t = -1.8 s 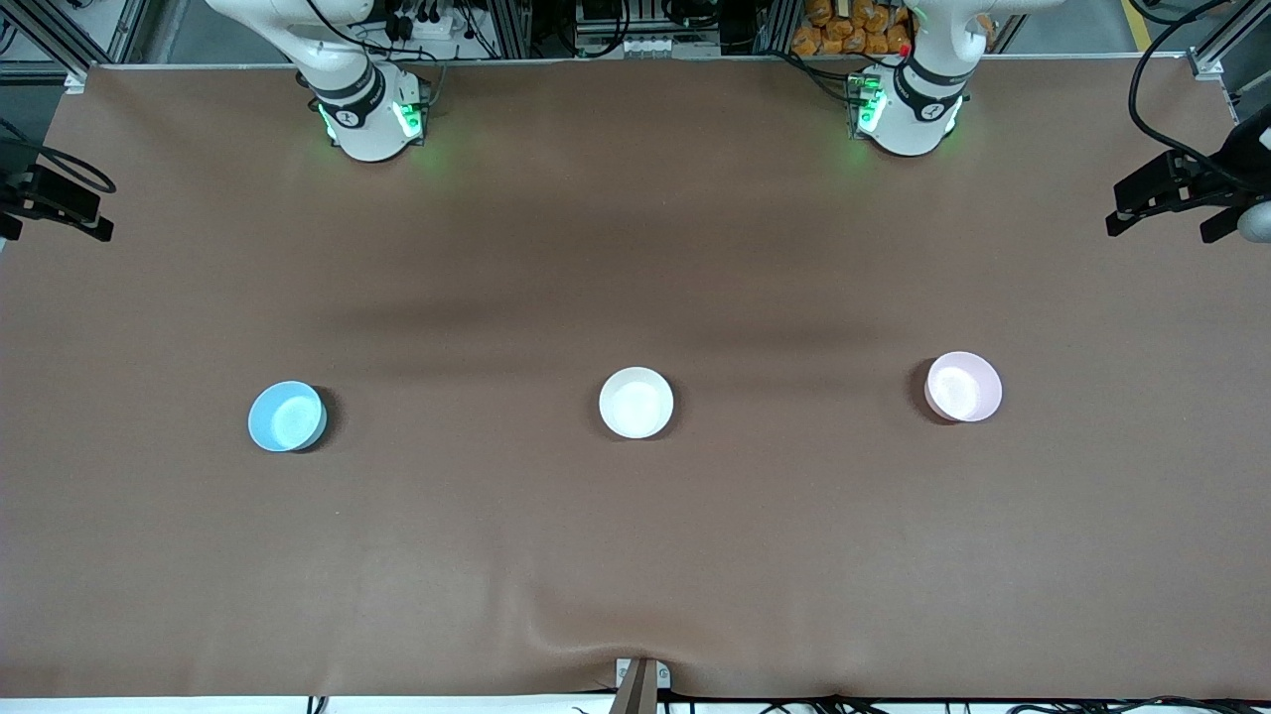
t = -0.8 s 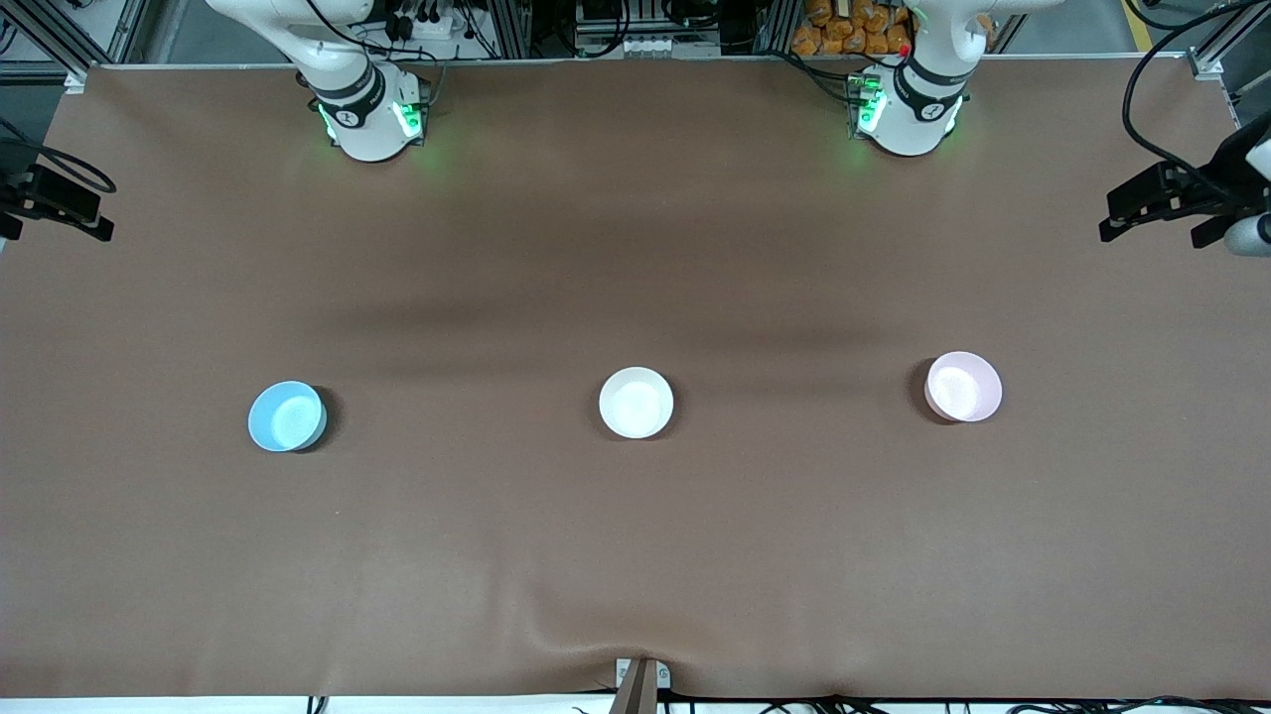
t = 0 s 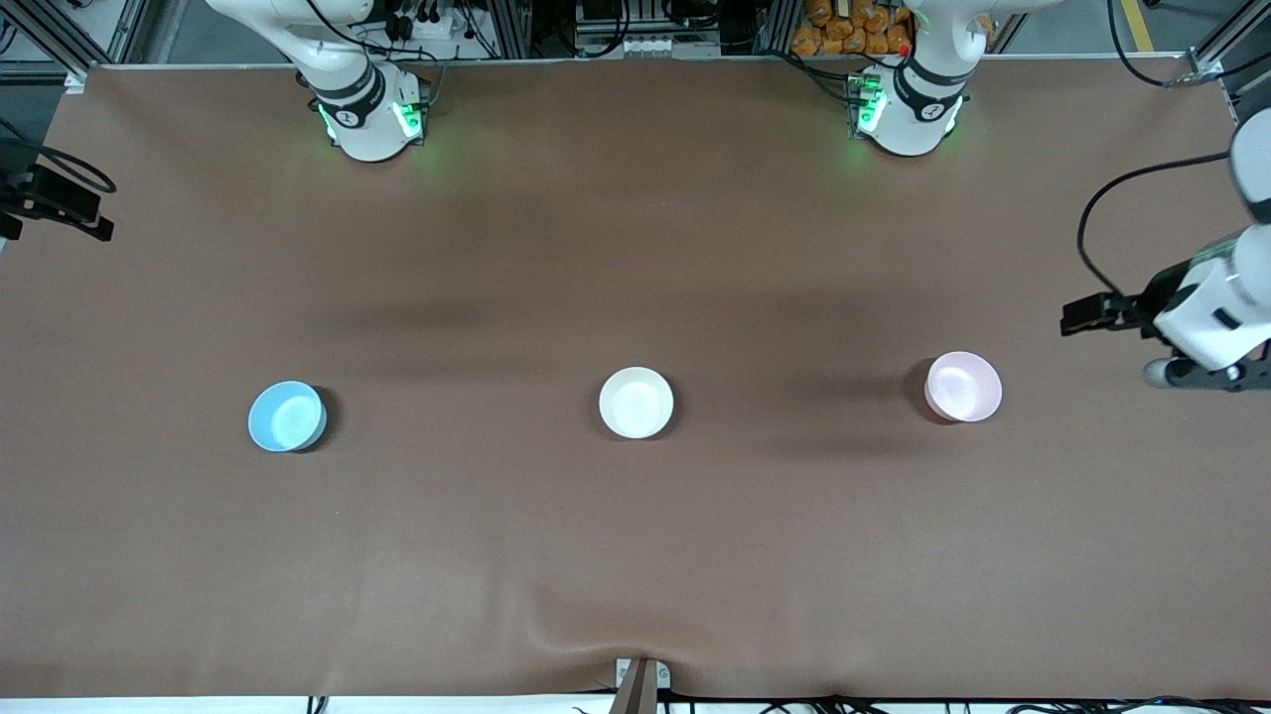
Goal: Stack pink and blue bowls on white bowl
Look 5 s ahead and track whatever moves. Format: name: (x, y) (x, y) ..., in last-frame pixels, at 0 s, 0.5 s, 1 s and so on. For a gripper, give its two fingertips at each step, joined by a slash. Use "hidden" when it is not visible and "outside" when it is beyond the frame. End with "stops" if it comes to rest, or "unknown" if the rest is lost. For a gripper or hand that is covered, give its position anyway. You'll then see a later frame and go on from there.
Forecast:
pink bowl: (963, 387) (963, 387) (963, 387) (963, 387) (961, 389) (959, 390) (957, 392) (867, 402) (753, 403) (689, 400) (641, 397)
robot's left gripper: (1065, 329)/(1138, 329) (1010, 362)/(1073, 363) (984, 370)/(1040, 376) (975, 382)/(1026, 388) (986, 386)/(1007, 388) (997, 389)/(998, 389) (998, 394)/(999, 394) (917, 405)/(919, 405) (782, 399)/(783, 399) (702, 397)/(703, 397) (668, 392)/(669, 392)
robot's right gripper: (23, 232)/(108, 233) (23, 232)/(108, 233) (23, 232)/(108, 233) (22, 232)/(106, 233) (22, 236)/(106, 237) (71, 292)/(147, 293) (128, 363)/(194, 365) (141, 389)/(202, 393) (182, 406)/(236, 405) (208, 415)/(259, 415) (230, 409)/(272, 411)

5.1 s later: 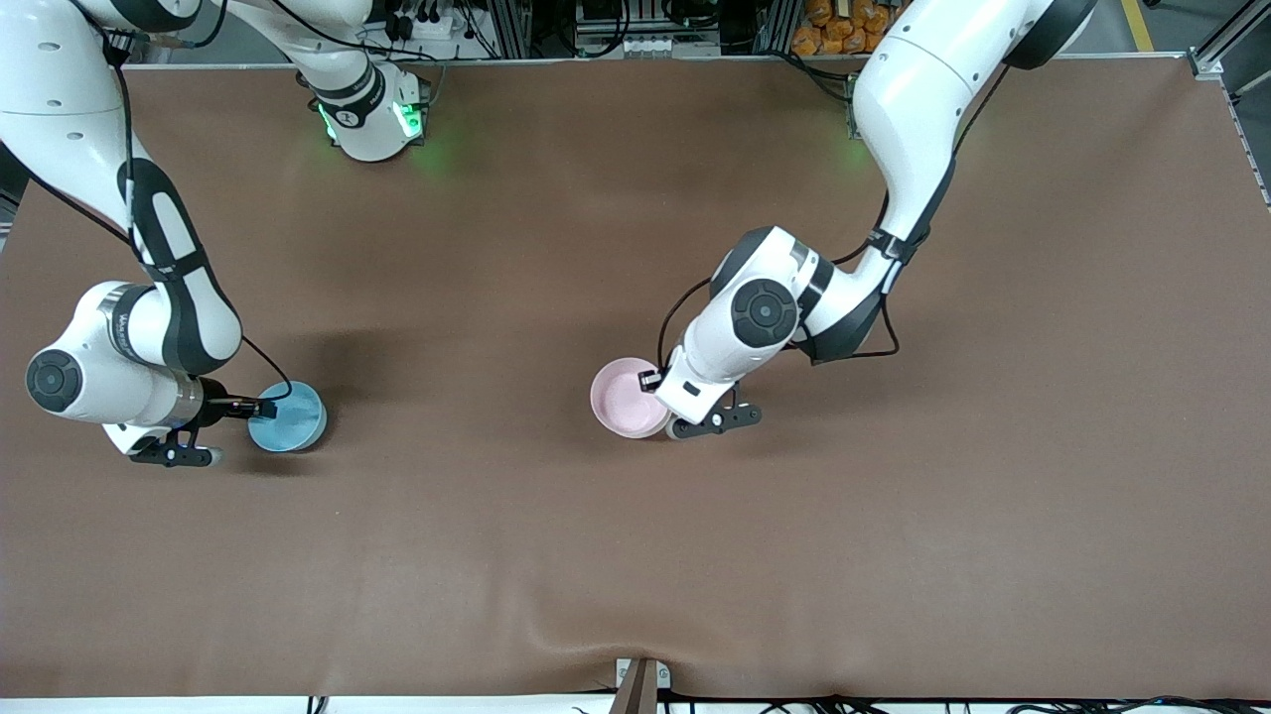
blue bowl: (288, 416) (280, 420) (267, 419) (264, 410) (285, 395) (355, 380) (479, 356) (580, 352) (613, 366) (628, 384) (637, 391)
robot's left gripper: (664, 389)/(666, 389) (668, 389)/(669, 389) (667, 392)/(668, 392) (655, 402)/(679, 397) (688, 406)/(746, 395) (812, 441)/(875, 433) (925, 414)/(994, 411) (1009, 285)/(1090, 283) (1047, 229)/(1130, 231) (1067, 241)/(1150, 244) (1070, 243)/(1153, 246)
robot's right gripper: (238, 409)/(271, 411) (259, 413)/(260, 413) (237, 418)/(238, 418) (233, 408)/(235, 408) (255, 392)/(257, 392) (320, 372)/(321, 372) (443, 348)/(444, 348) (561, 341)/(563, 342) (591, 360)/(593, 361) (603, 376)/(605, 376) (608, 379)/(610, 379)

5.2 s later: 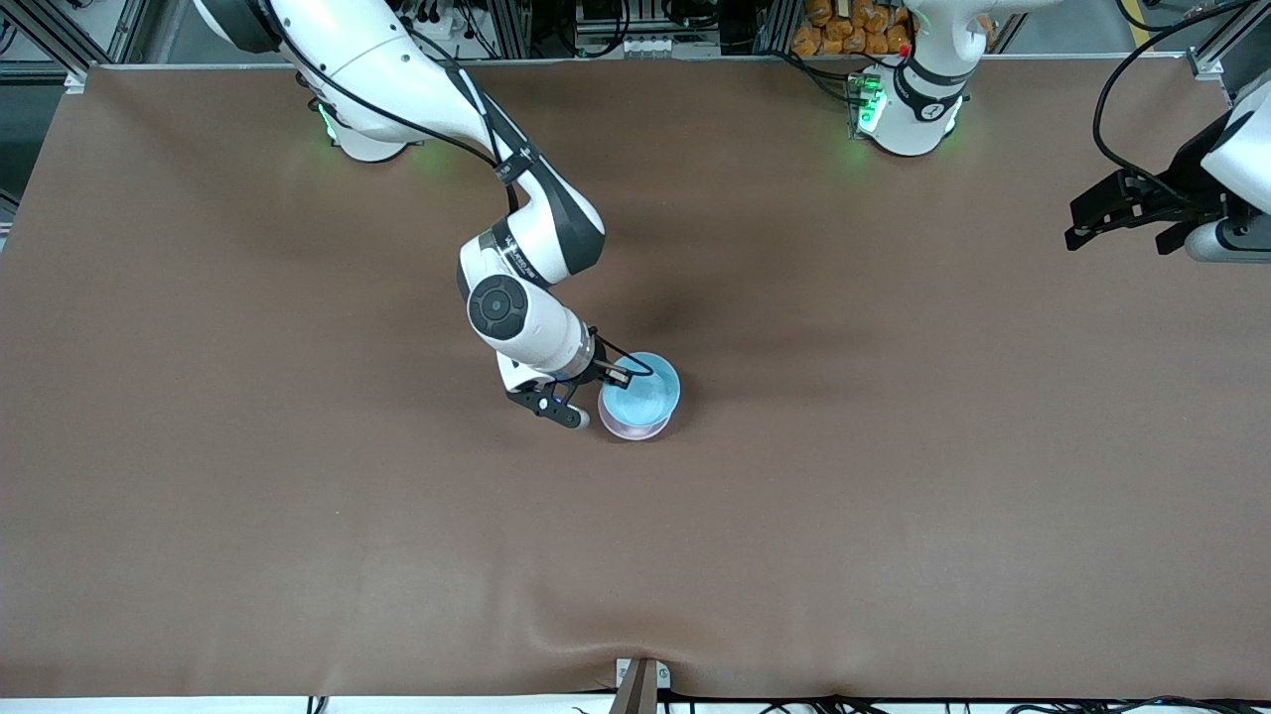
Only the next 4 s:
robot's right gripper: (611, 378)/(613, 378) (608, 379)/(611, 381) (572, 382)/(607, 398) (423, 404)/(476, 425) (257, 376)/(317, 385) (138, 309)/(207, 310) (89, 265)/(164, 262) (60, 255)/(138, 252) unknown

